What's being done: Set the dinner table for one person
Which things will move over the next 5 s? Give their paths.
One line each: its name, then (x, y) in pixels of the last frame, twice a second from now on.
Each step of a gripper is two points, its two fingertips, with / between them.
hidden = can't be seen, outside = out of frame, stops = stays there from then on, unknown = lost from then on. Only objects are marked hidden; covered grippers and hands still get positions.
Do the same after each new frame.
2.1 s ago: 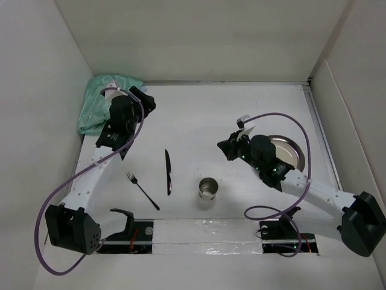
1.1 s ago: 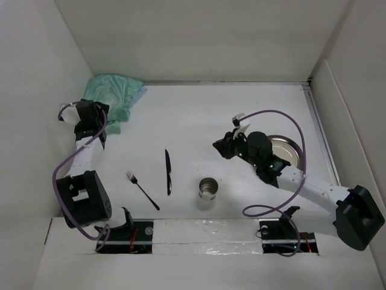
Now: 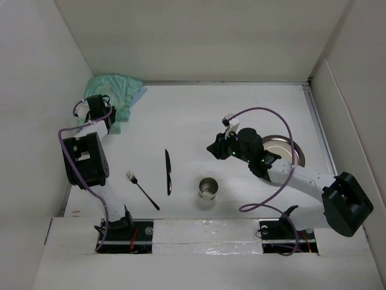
green cloth placemat: (109, 101) (128, 102) (160, 107) (165, 109) (165, 109) (165, 109) (165, 109) (165, 108) (166, 89) (194, 63) (198, 118)
robot's left gripper: (113, 112)/(114, 110) (158, 79)/(159, 78) (191, 108)/(199, 101) (159, 117)/(167, 108) (141, 153)/(149, 139) (145, 153)/(148, 140) (146, 144)/(147, 135) (146, 141)/(146, 134) (140, 103)/(140, 102) (143, 40)/(144, 39) (139, 118)/(152, 109)
robot's right gripper: (206, 148)/(209, 146) (206, 142)/(209, 140) (218, 133)/(227, 131) (212, 131)/(223, 132) (204, 127)/(212, 131) (203, 123)/(207, 127) (203, 121)/(207, 124) (203, 120)/(207, 123) (204, 111)/(204, 111) (234, 44)/(234, 44) (238, 132)/(238, 132)

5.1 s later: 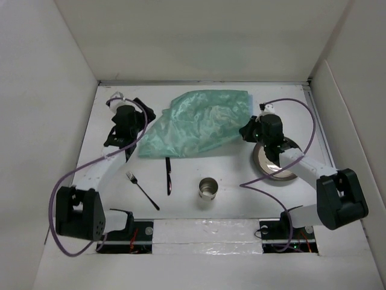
green cloth placemat: (199, 124) (199, 124) (199, 124) (198, 117) (200, 102) (201, 109) (196, 81) (196, 90) (197, 112) (197, 115) (198, 118)
robot's left gripper: (137, 120)/(151, 110) (139, 155)/(144, 148) (141, 162)/(146, 152) (143, 151)/(144, 150) (122, 61)/(123, 60) (120, 57)/(121, 56) (125, 49)/(126, 48) (141, 109)/(142, 108) (142, 136)/(142, 135) (139, 139)/(140, 137) (133, 142)/(134, 139)
robot's right gripper: (239, 130)/(239, 130) (241, 129)/(241, 129) (239, 129)/(239, 129) (241, 129)/(241, 129) (263, 74)/(263, 74) (274, 63)/(274, 63) (253, 51)/(253, 51) (245, 111)/(245, 111) (242, 131)/(242, 131) (242, 140)/(242, 140) (238, 143)/(241, 143)

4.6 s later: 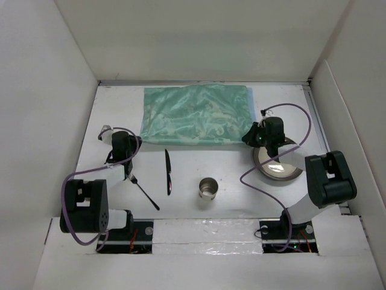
round metal plate: (279, 158) (279, 158) (279, 158) (279, 158) (278, 157) (284, 147) (279, 131) (216, 111) (196, 114) (197, 119) (198, 120)
robot's left gripper: (137, 139)/(138, 136) (132, 141)/(133, 138) (142, 122)/(144, 120) (157, 140)/(163, 142) (141, 147)/(151, 152) (137, 147)/(147, 152) (141, 147)/(149, 151) (141, 144)/(146, 144) (140, 142)/(145, 141) stops
robot's right gripper: (242, 138)/(242, 138) (237, 143)/(243, 144) (257, 129)/(270, 134) (297, 154)/(309, 170) (291, 164)/(296, 174) (298, 158)/(298, 158) (299, 134)/(299, 134) (224, 105)/(224, 105) (212, 109)/(212, 109) (214, 113)/(220, 117) (230, 113)/(230, 113)

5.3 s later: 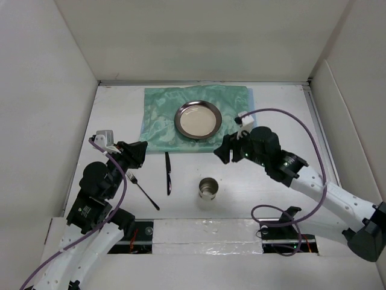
metal cup: (208, 188) (209, 176) (211, 159) (231, 94) (238, 95) (240, 95) hidden (239, 94) stops
table knife: (168, 172) (168, 172) (168, 172) (168, 172) (168, 172) (168, 172) (168, 172) (168, 172) (169, 173) (174, 178) (178, 177)
robot's right gripper: (215, 150)/(225, 144) (213, 185)/(223, 178) (216, 168)/(216, 168) (239, 90)/(239, 90) (245, 91)/(245, 91) (245, 95)/(251, 97) (226, 98)/(226, 98) (172, 176)/(180, 170) (167, 178)/(172, 174) (176, 183)/(179, 181) (182, 182)/(183, 182)

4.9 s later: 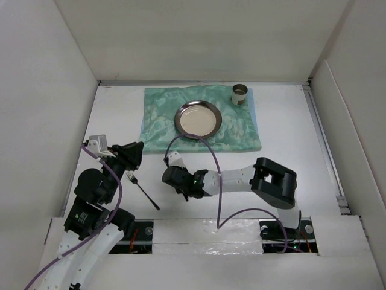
table knife: (176, 180) (187, 168) (213, 139) (227, 123) (229, 121) stops
metal fork: (142, 190) (142, 190) (142, 190) (142, 190) (142, 190) (142, 190) (142, 190) (142, 190) (143, 182) (155, 127) (163, 126)
robot's left gripper: (136, 142)/(142, 141) (137, 142)/(142, 141) (137, 142)/(142, 141) (137, 142)/(142, 141) (137, 141)/(143, 141) (137, 141)/(143, 141) (127, 143)/(128, 143) (104, 148)/(110, 146) (105, 148)/(111, 146) (107, 148)/(112, 146) (108, 148)/(114, 146)
robot's right gripper: (179, 182)/(179, 182) (189, 174)/(189, 174) (210, 143)/(210, 143) (229, 122)/(230, 122) (232, 120)/(232, 120) (231, 120)/(236, 120) (171, 155)/(171, 155) (141, 190)/(145, 185) (140, 189)/(140, 189) (153, 122)/(153, 122) (164, 121)/(164, 121)

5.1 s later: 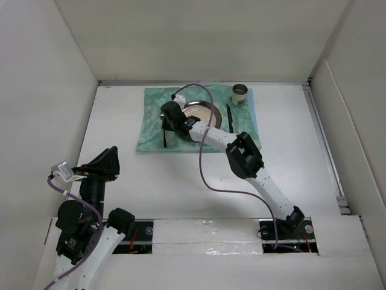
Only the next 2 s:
robot's left gripper: (108, 148)/(114, 146) (109, 148)/(115, 146) (110, 147)/(116, 145) (115, 145)/(126, 142) (128, 143)/(141, 140)
robot's right gripper: (164, 123)/(164, 123) (162, 122)/(162, 122) (161, 122)/(166, 123) (153, 106)/(171, 106) (236, 125)/(255, 118)

